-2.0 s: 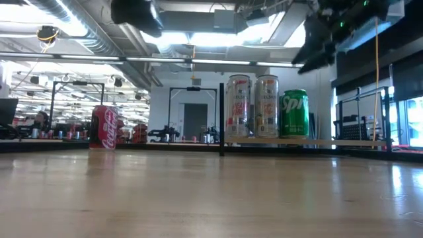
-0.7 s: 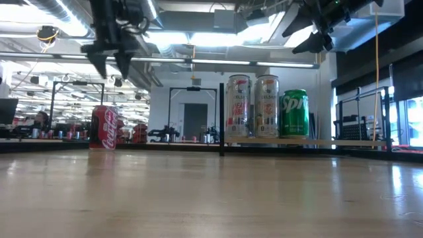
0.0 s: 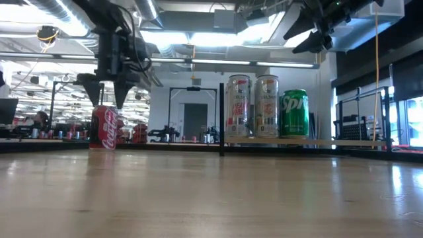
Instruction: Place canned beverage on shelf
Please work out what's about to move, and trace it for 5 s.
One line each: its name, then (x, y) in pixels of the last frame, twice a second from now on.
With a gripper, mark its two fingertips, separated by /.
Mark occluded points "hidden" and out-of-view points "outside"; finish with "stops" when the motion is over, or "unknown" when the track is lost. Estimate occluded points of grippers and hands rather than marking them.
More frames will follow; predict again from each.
red Coca-Cola can: (104, 128) (104, 128) (130, 116) (177, 93) (206, 103) (215, 116) (220, 117) (225, 117) (223, 118) (221, 117) (219, 116)
robot's left gripper: (98, 108)/(119, 109) (99, 117)/(115, 118) (129, 102)/(132, 99) (168, 72)/(168, 61) (208, 93)/(210, 79) (218, 92)/(221, 75) (208, 41)/(204, 15) (150, 53)/(143, 25) (180, 124)/(187, 111) (171, 136)/(181, 132) (136, 115)/(132, 104)
robot's right gripper: (284, 39)/(292, 53) (284, 39)/(292, 53) (280, 26)/(284, 47) (299, 20)/(292, 48) (330, 39)/(314, 67) (319, 28)/(304, 58) (309, 14)/(292, 47) (266, 76)/(264, 96) (242, 108)/(251, 125) (256, 104)/(259, 125) (214, 25)/(219, 62)

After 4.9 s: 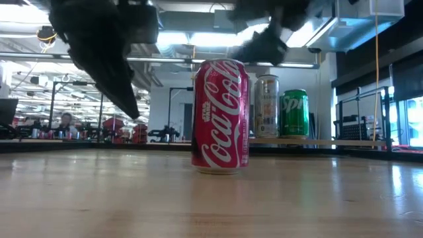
red Coca-Cola can: (221, 117) (214, 113) (221, 124) (230, 138) (236, 143) (237, 143) (221, 110) (200, 68) (196, 85) (181, 75) (170, 68)
robot's left gripper: (138, 119)/(135, 111) (132, 113)/(125, 101) (132, 114)/(122, 101) (135, 111)/(127, 96) (138, 108)/(130, 89) (141, 106)/(136, 84) (145, 81)/(139, 45) (144, 47)/outside (149, 48)/(148, 7) (148, 49)/(147, 7) (132, 79)/(129, 44)
robot's right gripper: (230, 26)/(231, 67) (201, 63)/(209, 94) (206, 77)/(214, 102) (210, 77)/(218, 102) (267, 95)/(246, 104) (265, 155)/(235, 149) (229, 102)/(218, 110) (195, 71)/(203, 88) (193, 82)/(203, 95) (177, 110)/(190, 120) (159, 70)/(171, 91)

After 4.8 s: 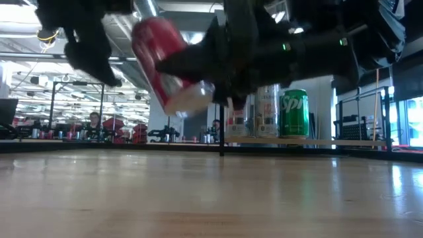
red Coca-Cola can: (171, 66) (169, 71) (168, 75) (166, 81) (166, 91) (166, 101) (169, 114) (170, 115) (177, 116) stops
robot's left gripper: (116, 84)/(108, 49) (151, 56)/(149, 15) (146, 33)/outside (84, 70)/(61, 22) (118, 84)/(116, 78) (138, 70)/(138, 69) (119, 77)/(119, 77) (99, 77)/(99, 76) (87, 72)/(87, 72) (114, 51)/(114, 51) (161, 99)/(161, 98)
robot's right gripper: (163, 71)/(176, 91) (159, 75)/(172, 95) (159, 87)/(172, 103) (158, 83)/(172, 101) (158, 81)/(172, 100) (149, 114)/(166, 126) (153, 134)/(171, 139) (147, 126)/(170, 134) (181, 90)/(192, 106) (222, 86)/(229, 99) (194, 108)/(213, 115)

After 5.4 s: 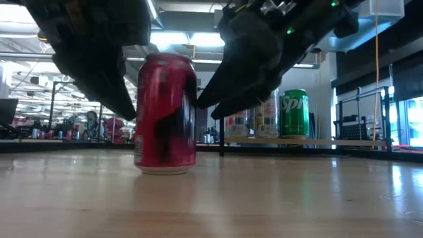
red Coca-Cola can: (166, 114) (170, 114) (177, 114) (141, 106) (141, 106) (141, 106) (141, 106) (168, 75) (228, 51) (295, 53) (331, 51)
robot's left gripper: (136, 119)/(136, 118) (109, 103)/(109, 103) (148, 111)/(148, 111) (144, 126)/(145, 126) (95, 69)/(94, 69) (73, 63)/(73, 63) (74, 63)/(74, 63) (62, 69)/(62, 69) (63, 40)/(63, 39) (110, 42)/(110, 41) (144, 63)/(144, 63)
robot's right gripper: (199, 105)/(214, 117) (225, 121)/(233, 126) (195, 100)/(211, 114) (206, 95)/(216, 116) outside/(177, 28) outside/(155, 58) (129, 40)/(148, 87) (123, 39)/(140, 74) (214, 10)/(217, 34) (280, 30)/(283, 42) (317, 36)/(325, 43)

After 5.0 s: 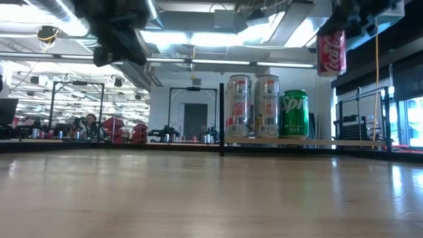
red Coca-Cola can: (331, 51) (323, 89) (320, 108) (320, 117) stops
robot's left gripper: (144, 63)/(144, 63) (153, 72)/(154, 72) (155, 74)/(155, 74) (155, 74)/(155, 74) (155, 74)/(155, 74) (155, 74)/(155, 74) (155, 63)/(155, 63) (147, 54)/(147, 53) stops
robot's right gripper: (317, 36)/(325, 43) (310, 74)/(321, 80) (306, 92)/(317, 98) (303, 104)/(314, 109) (300, 101)/(316, 109) (300, 59)/(310, 68) outside/(293, 12) outside outside outside outside

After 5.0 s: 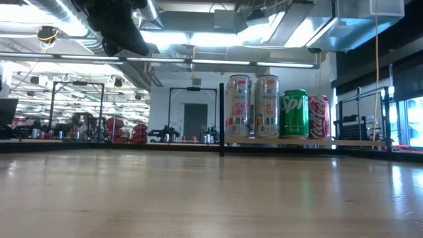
red Coca-Cola can: hidden hidden hidden hidden (393, 36) (328, 70) (333, 87) (337, 102) (332, 108) (329, 114) (329, 114)
robot's left gripper: (147, 54)/(147, 53) (144, 51)/(144, 51) (144, 51)/(144, 50) (144, 51)/(144, 50) (144, 51)/(144, 50) (140, 49)/(140, 49) (137, 50)/(137, 50) (141, 57)/(141, 57) stops
robot's right gripper: outside outside outside outside (416, 6)/(406, 27) (329, 60)/(329, 66) (331, 78)/(330, 81) (335, 95)/(336, 95) (328, 103)/(329, 104) (327, 107)/(327, 107) (328, 101)/(327, 100)

